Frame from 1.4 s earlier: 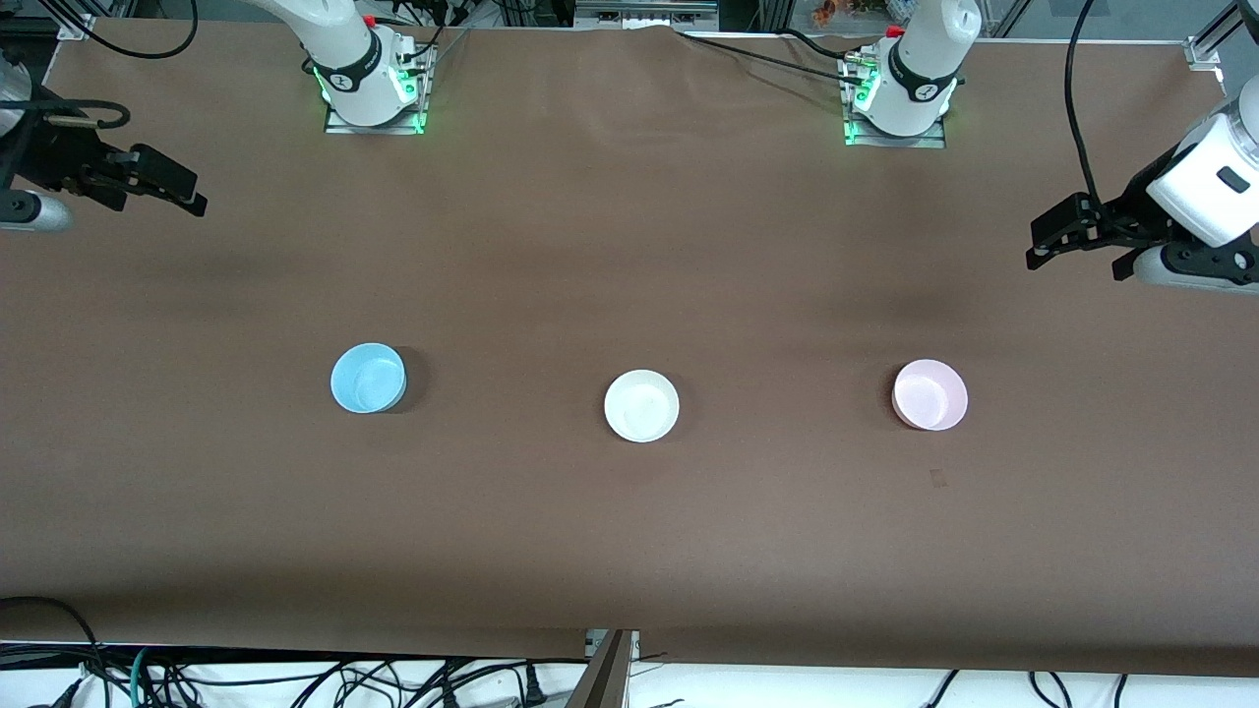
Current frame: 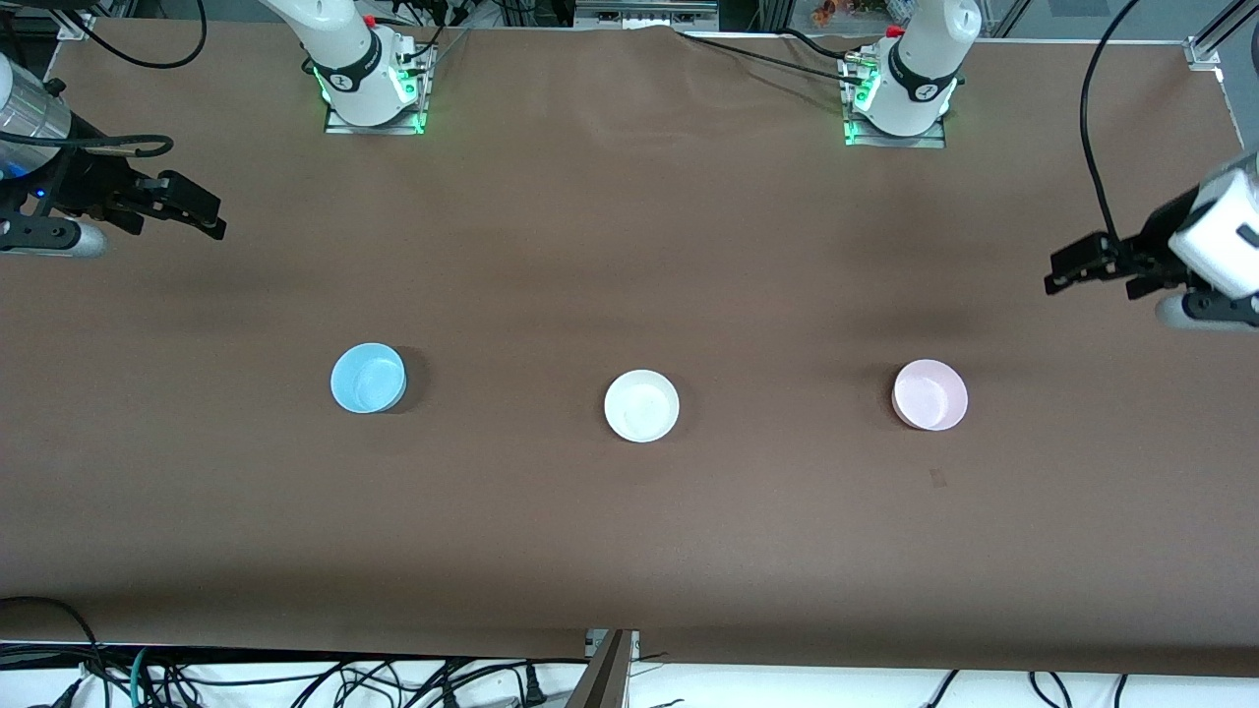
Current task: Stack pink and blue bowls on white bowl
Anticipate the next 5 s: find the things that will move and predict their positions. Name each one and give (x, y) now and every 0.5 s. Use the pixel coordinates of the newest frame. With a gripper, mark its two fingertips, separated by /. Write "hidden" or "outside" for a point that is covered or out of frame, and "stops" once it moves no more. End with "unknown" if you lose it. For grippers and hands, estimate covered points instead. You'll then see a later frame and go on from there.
robot's left gripper: (1047, 287)/(1123, 290) (1011, 389)/(1075, 387) (971, 414)/(1027, 411) (951, 395)/(1004, 393) (943, 390)/(991, 387) (942, 390)/(982, 388) (947, 391)/(972, 390) (951, 392)/(967, 392) (953, 393)/(963, 392) stops

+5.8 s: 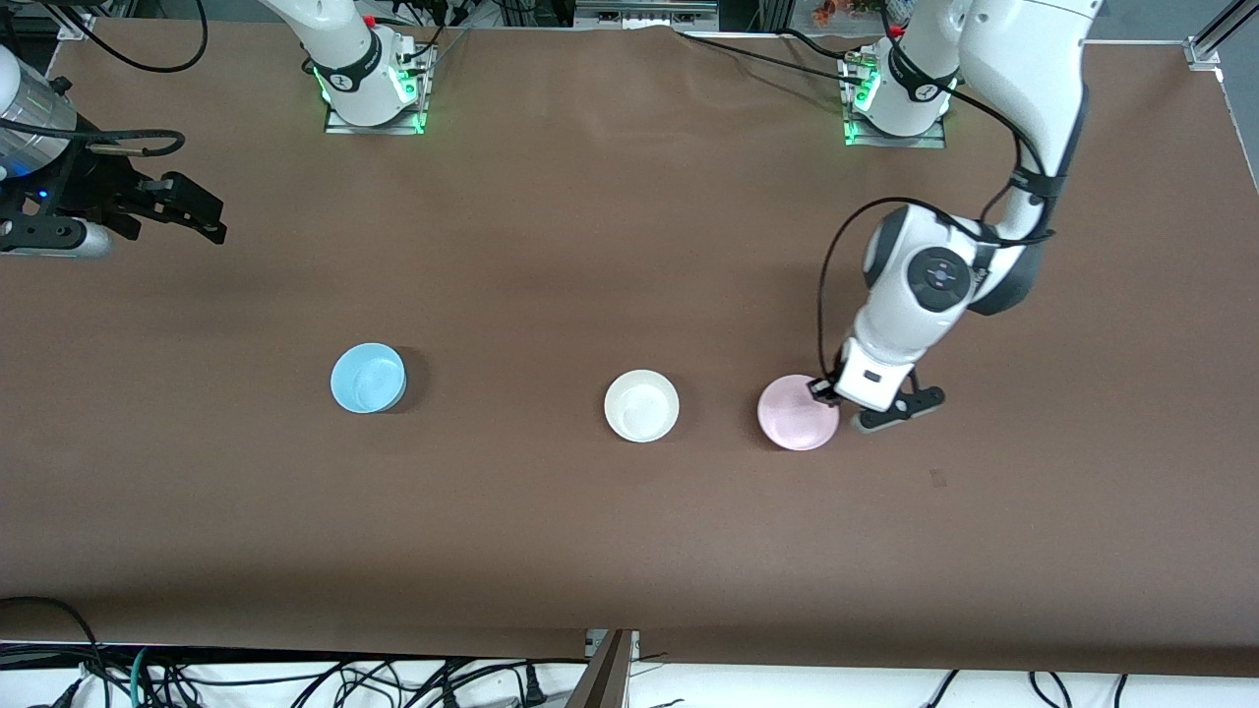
pink bowl: (799, 413) (741, 405) (683, 398) (651, 398) stops
robot's left gripper: (828, 402)/(830, 402) (765, 390)/(766, 390) (698, 375)/(699, 374) (672, 379)/(673, 378) stops

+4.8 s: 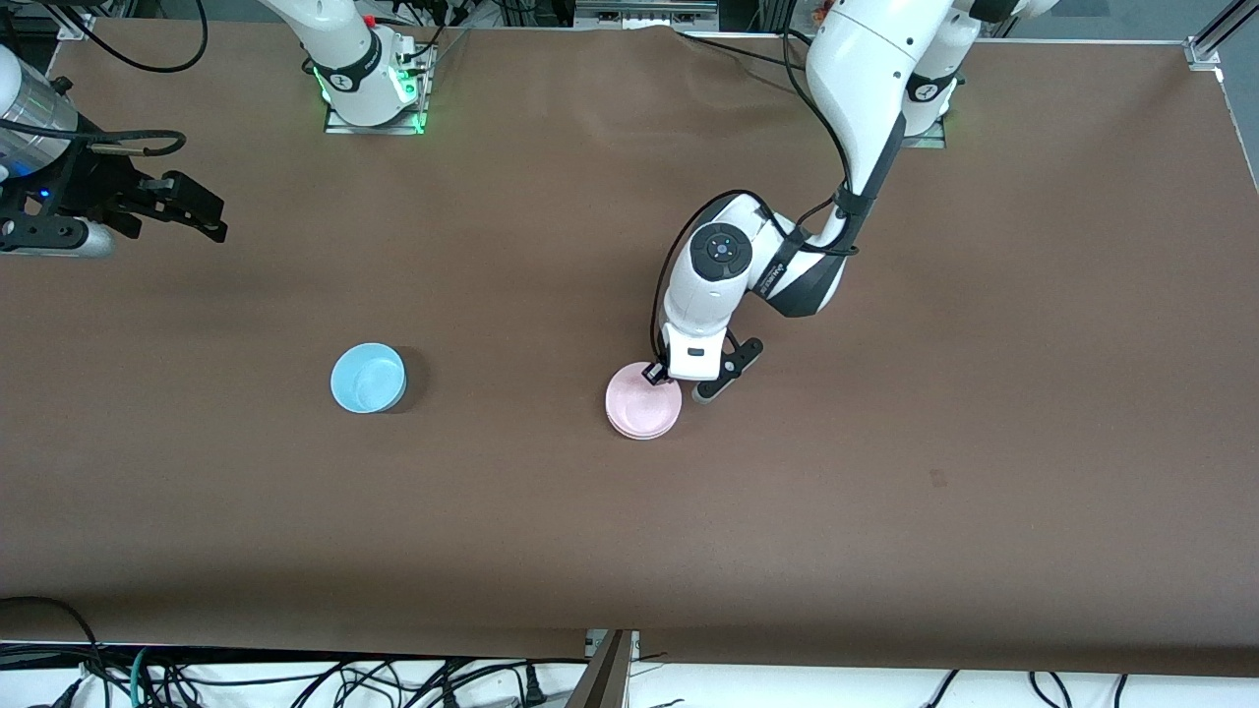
blue bowl: (368, 378) (368, 378) (368, 378) (368, 378) (368, 378) (368, 378) (368, 378) (368, 378) (400, 392) (552, 393) (590, 396)
robot's left gripper: (664, 378)/(665, 377) (663, 379)/(664, 378) (657, 385)/(667, 377) (656, 392)/(664, 384) (690, 398)/(691, 398) (773, 410)/(774, 410) (957, 375)/(958, 375) (1034, 358)/(1034, 358) (1022, 331)/(1022, 331) (1009, 285)/(1009, 285) (1008, 266)/(1010, 266)
robot's right gripper: (140, 230)/(218, 234) (140, 230)/(218, 234) (140, 230)/(218, 234) (140, 230)/(218, 234) (180, 287)/(252, 290) (248, 366)/(308, 367) (284, 383)/(335, 384) (316, 378)/(342, 379) (357, 386)/(358, 386) (521, 380)/(522, 380) (611, 383)/(611, 384)

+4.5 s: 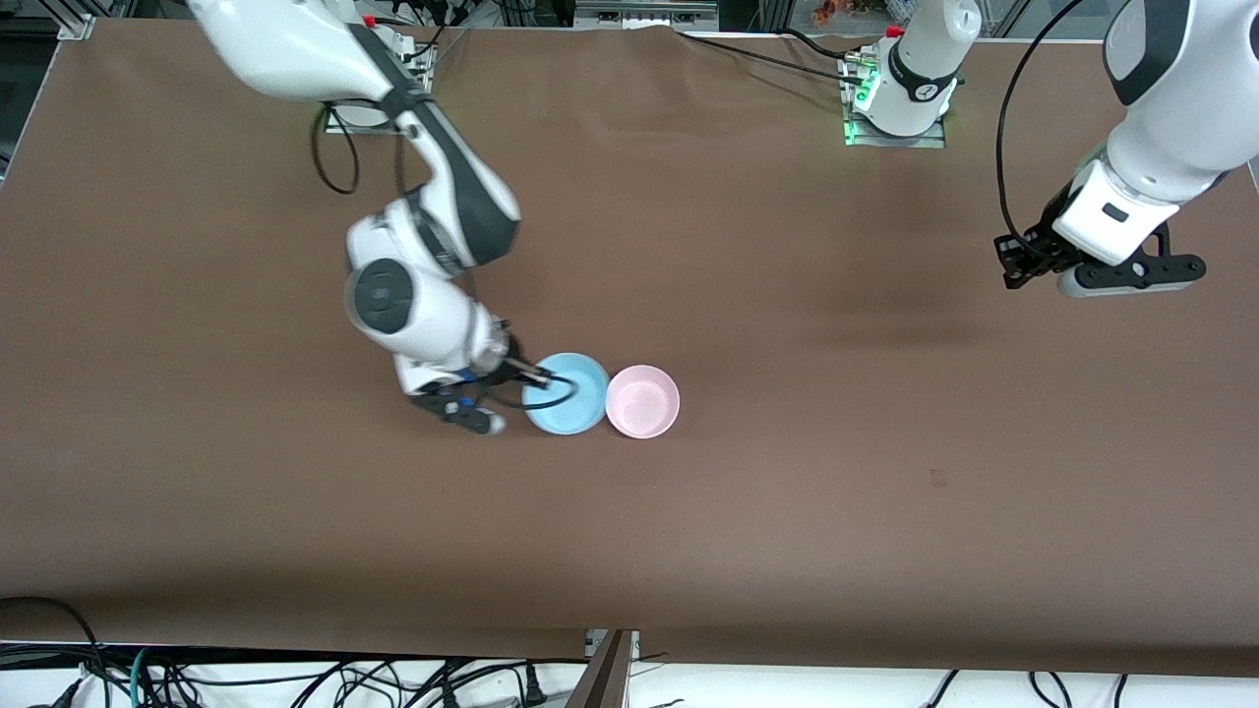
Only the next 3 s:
blue bowl: (565, 393) (592, 396) (620, 399) (643, 401) stops
robot's left gripper: (1007, 283)/(1008, 283) (1009, 264)/(1011, 264) (1026, 218)/(1035, 218) (1057, 163)/(1094, 161) (1037, 167)/(1115, 163) (1023, 214)/(1098, 210) (1021, 221)/(1095, 216)
robot's right gripper: (534, 380)/(535, 380) (612, 383)/(613, 384) (613, 385)/(613, 386) (613, 384)/(614, 385) (612, 384)/(613, 384) (599, 377)/(625, 392) (463, 396)/(518, 418)

